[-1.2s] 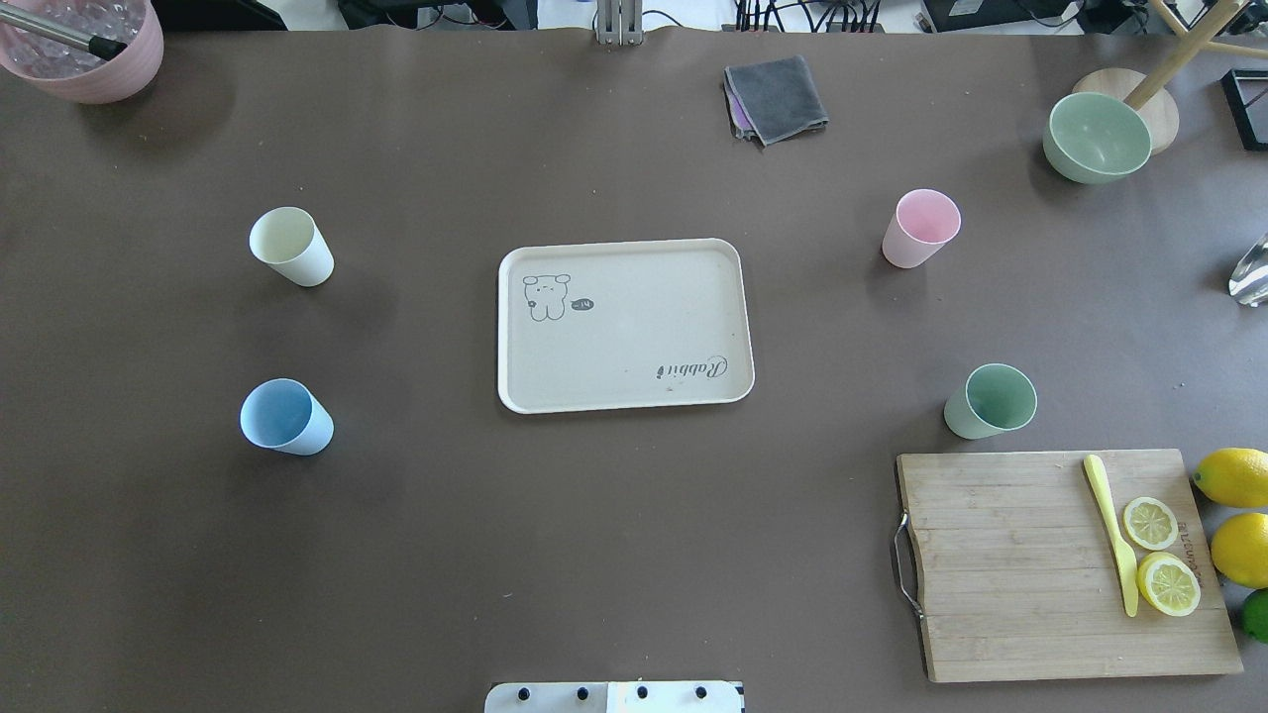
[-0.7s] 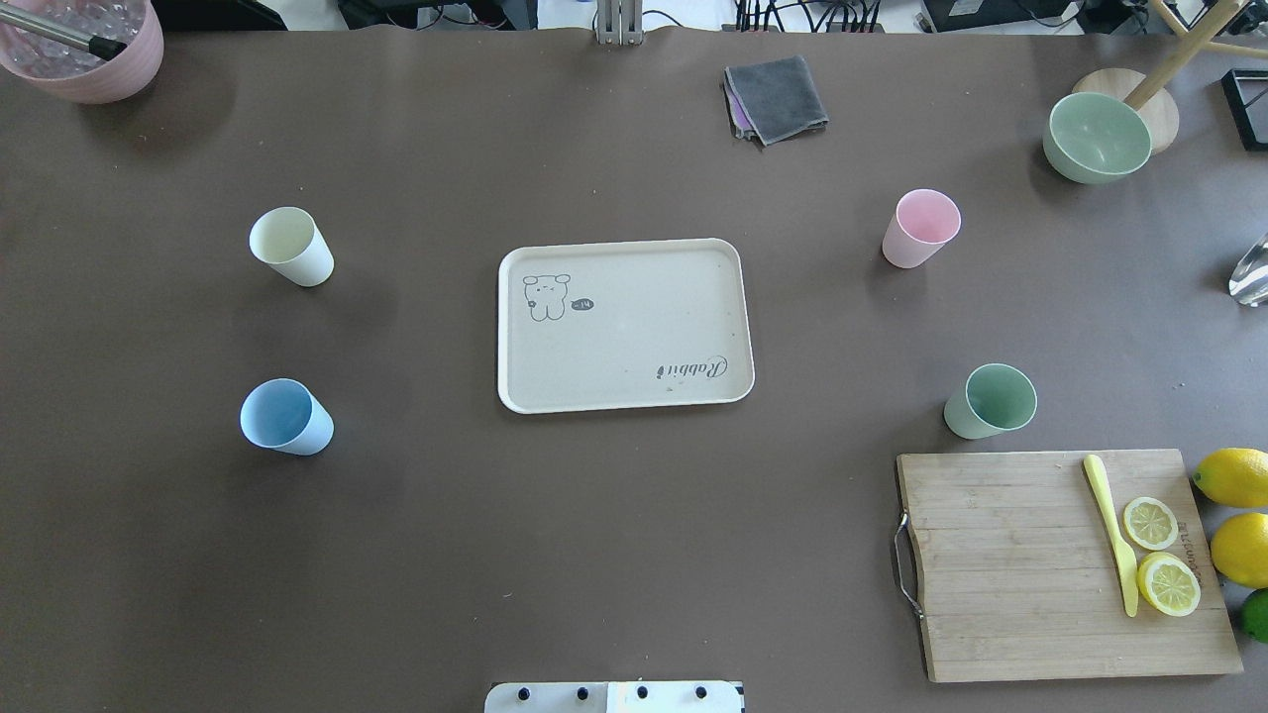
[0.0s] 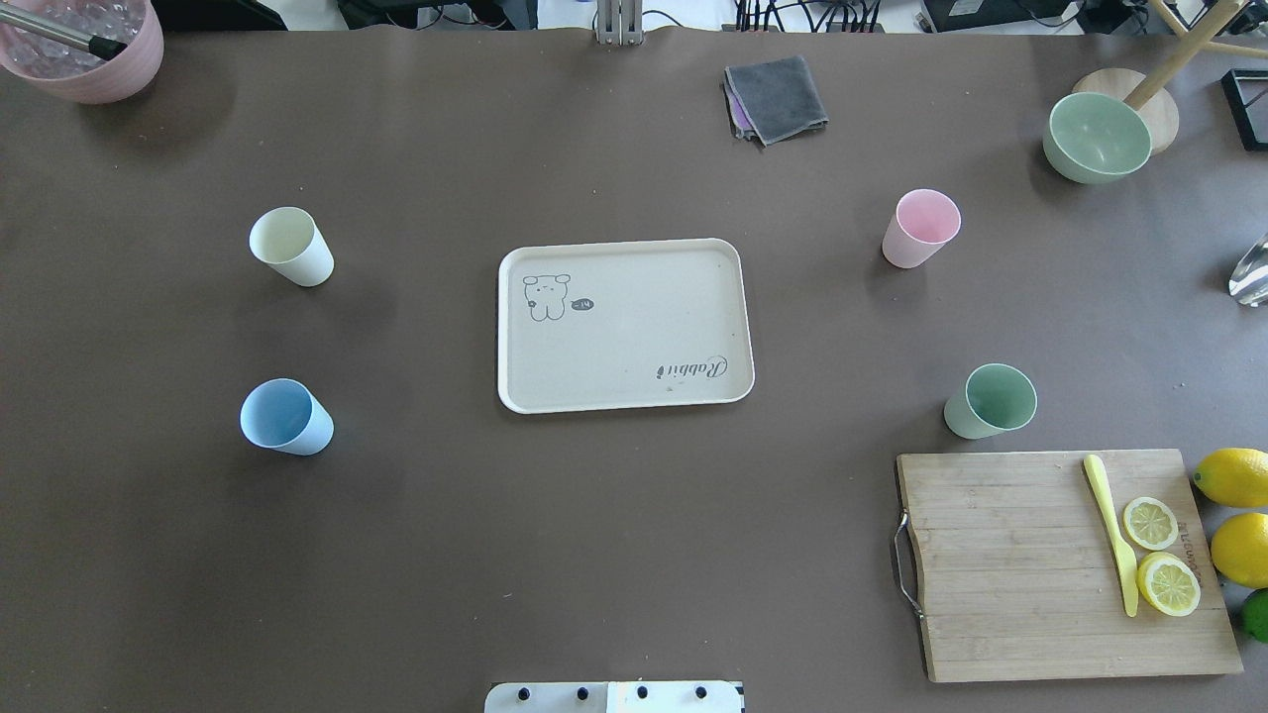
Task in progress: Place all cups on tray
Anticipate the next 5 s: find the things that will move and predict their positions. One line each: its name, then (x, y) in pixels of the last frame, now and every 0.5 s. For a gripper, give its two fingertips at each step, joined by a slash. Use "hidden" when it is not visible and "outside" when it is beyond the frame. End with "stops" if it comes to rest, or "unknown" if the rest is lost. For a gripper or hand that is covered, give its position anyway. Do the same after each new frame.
robot's left gripper: outside outside outside outside outside outside outside outside/(16, 205) outside/(74, 224) stops
robot's right gripper: outside outside outside outside outside outside outside outside (1130, 250)/(1202, 251) (1011, 326)/(1081, 323) (996, 373)/(1067, 367)

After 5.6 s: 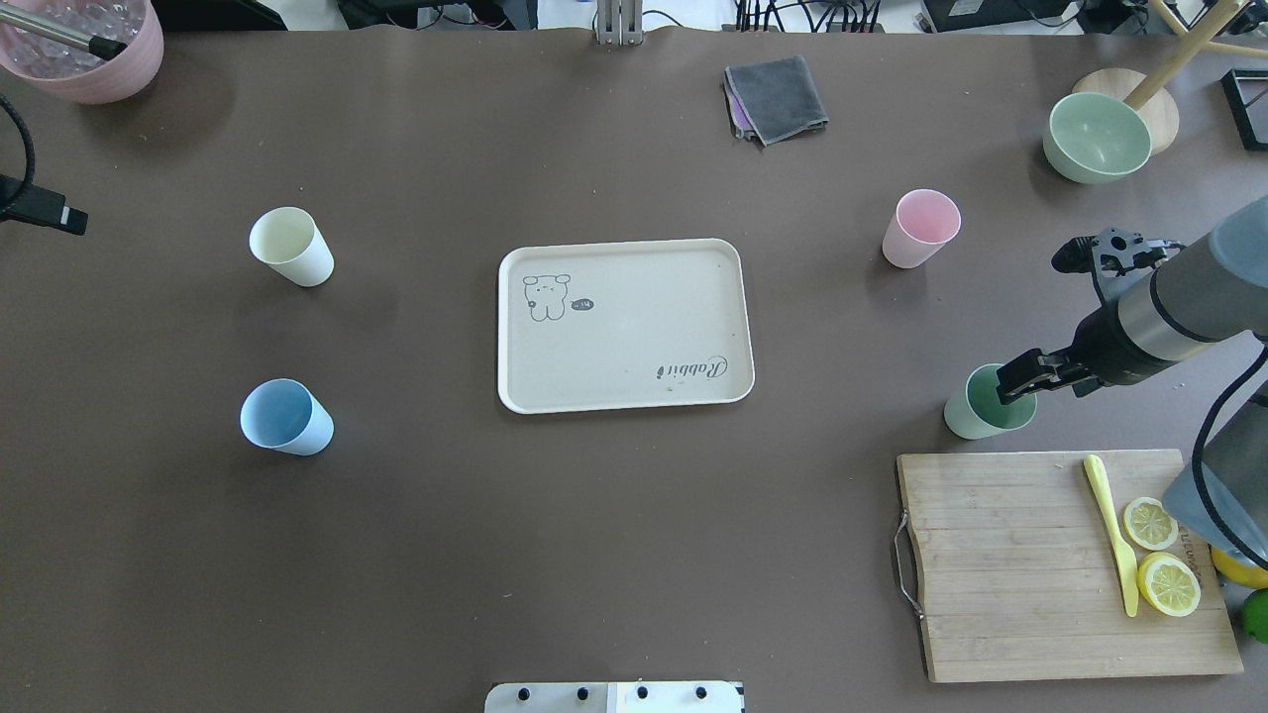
green cup: (991, 400) (991, 400) (985, 392) (960, 347) (928, 303) (838, 285) (772, 284) (735, 290) (713, 309) (710, 330) (711, 337)
blue cup: (287, 416) (287, 416) (287, 416) (287, 416) (287, 416) (287, 416) (287, 416) (291, 412) (299, 400) (339, 369) (407, 345)
robot's left gripper: (1, 213)/(79, 223) (4, 216)/(82, 226) (27, 231)/(103, 242) (110, 281)/(180, 290) (180, 342)/(245, 355) (201, 368)/(265, 383) (219, 390)/(278, 406) (254, 399)/(276, 405) (271, 394)/(273, 394) (305, 365)/(307, 365) (373, 330)/(375, 330)
robot's right gripper: (1002, 394)/(1072, 388) (1008, 401)/(1041, 397) (1011, 389)/(1013, 389) (990, 345)/(992, 345) (960, 303)/(962, 303) (871, 286)/(873, 286) (794, 284)/(796, 285) (768, 291)/(771, 291) (740, 311)/(742, 311) (736, 330)/(739, 330) (741, 337)/(744, 337)

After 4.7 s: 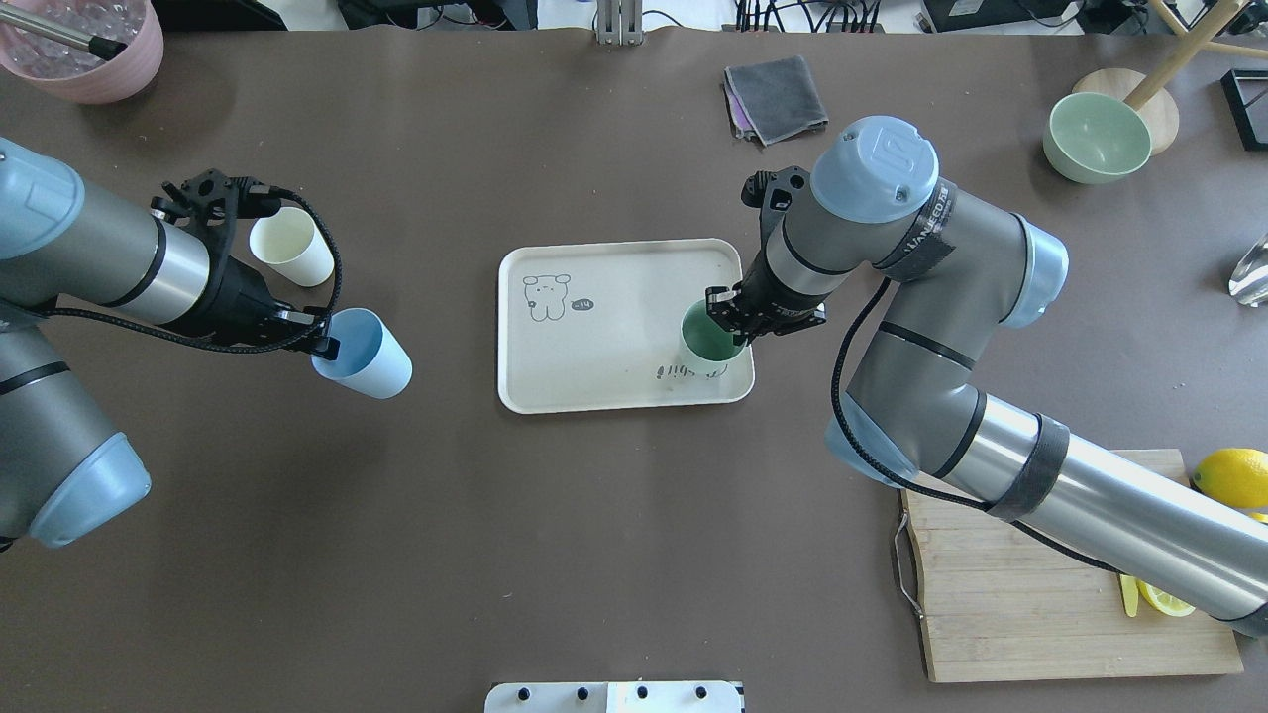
blue cup: (363, 353) (442, 339) (519, 327) (553, 332) (565, 345) stops
pink cup: hidden hidden (921, 228) (921, 228) (921, 228) (921, 228) (921, 228) (921, 228) (920, 228) (923, 219) (913, 181)
robot's left gripper: (333, 349)/(335, 349) (410, 322)/(412, 322) (486, 329)/(489, 329) (523, 330)/(526, 330) (534, 344)/(536, 344) (517, 343)/(564, 342) (484, 318)/(556, 319) (419, 279)/(497, 283) (366, 238)/(446, 245) (280, 176)/(359, 190) (226, 173)/(300, 196)
robot's right gripper: (738, 335)/(741, 336) (734, 329)/(754, 331) (732, 256)/(804, 274) (803, 189)/(877, 214) (911, 156)/(987, 173) (977, 157)/(1054, 169) (984, 173)/(1057, 183) (941, 206)/(1012, 212) (929, 237)/(987, 240) (949, 224)/(955, 225) (951, 177)/(953, 178)

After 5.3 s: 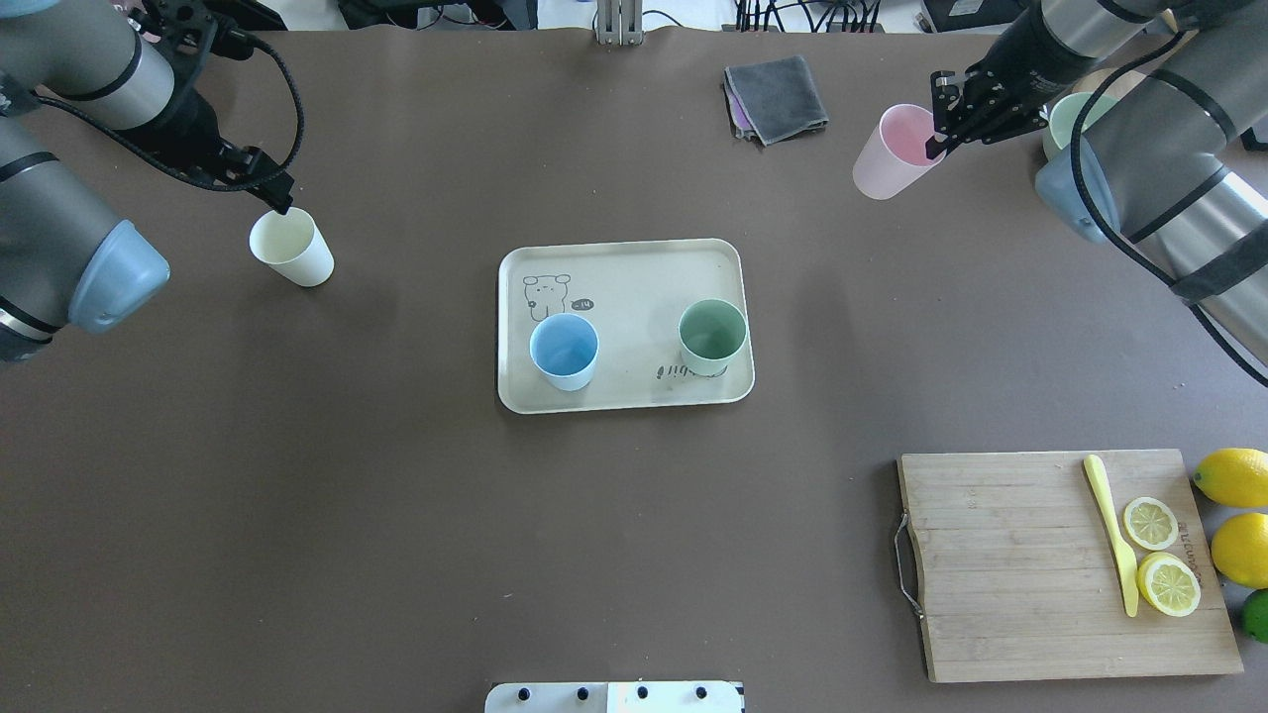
pink cup: (900, 153) (853, 142) (810, 148) (773, 183) (737, 202) (703, 228) (694, 248) stops
cream cup: (291, 246) (291, 246) (291, 246) (299, 238) (336, 202) (374, 168) (428, 178) (489, 218) (540, 274) (561, 296) (560, 291)
robot's left gripper: (214, 180)/(284, 205) (209, 195)/(275, 215) (213, 213)/(275, 229) (260, 242)/(293, 250) (299, 225)/(301, 226) (351, 172)/(353, 172) (386, 168)/(388, 168) (466, 222)/(468, 222) (521, 288)/(524, 288) (527, 297)/(544, 297) (444, 195)/(518, 196)
robot's right gripper: (932, 153)/(934, 153) (878, 131)/(880, 131) (843, 143)/(845, 143) (800, 185)/(802, 185) (768, 194)/(770, 195) (732, 225)/(735, 226) (720, 252)/(724, 252) (710, 195)/(769, 210) (760, 123)/(832, 148) (816, 105)/(888, 130) (912, 85)/(986, 105)

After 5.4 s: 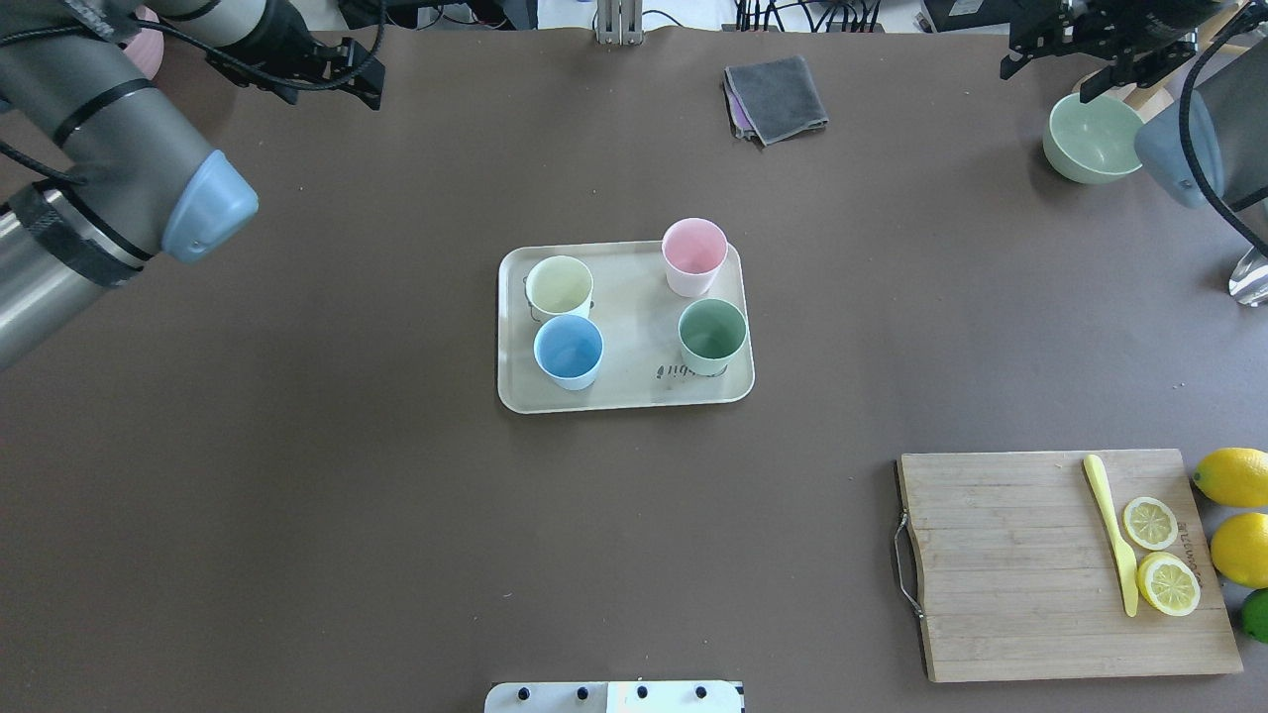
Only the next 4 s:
robot's left gripper: (299, 96)/(376, 102) (169, 105)/(244, 120) outside/(70, 148) outside outside outside outside stops
robot's right gripper: (1005, 72)/(1080, 93) (1077, 114)/(1152, 131) (1244, 190)/outside outside outside outside stops

